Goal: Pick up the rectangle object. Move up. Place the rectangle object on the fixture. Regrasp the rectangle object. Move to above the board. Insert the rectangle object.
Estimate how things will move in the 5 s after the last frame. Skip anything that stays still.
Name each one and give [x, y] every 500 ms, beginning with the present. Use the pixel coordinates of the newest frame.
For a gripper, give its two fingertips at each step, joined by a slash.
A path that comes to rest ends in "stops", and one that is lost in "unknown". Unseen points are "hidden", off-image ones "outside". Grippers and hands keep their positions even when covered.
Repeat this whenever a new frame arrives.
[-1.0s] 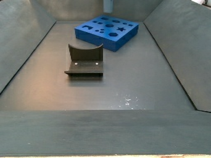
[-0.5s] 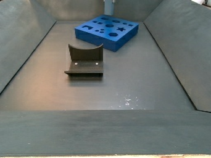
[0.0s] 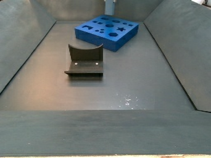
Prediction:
gray-blue rectangular peg: [110, 2] [107, 2] [106, 3] [106, 4] [105, 5] [109, 4] [108, 5] [108, 6] [110, 6] [108, 5] [107, 5]
robot gripper: [105, 1]/[115, 2] [102, 2]/[112, 2] [101, 3]/[111, 3] [101, 4]/[111, 5] [100, 5]/[110, 5] [104, 5]/[113, 4] [104, 6]/[113, 5] [104, 7]/[113, 7] [105, 7]/[114, 6] [103, 6]/[112, 6] [103, 6]/[111, 6]

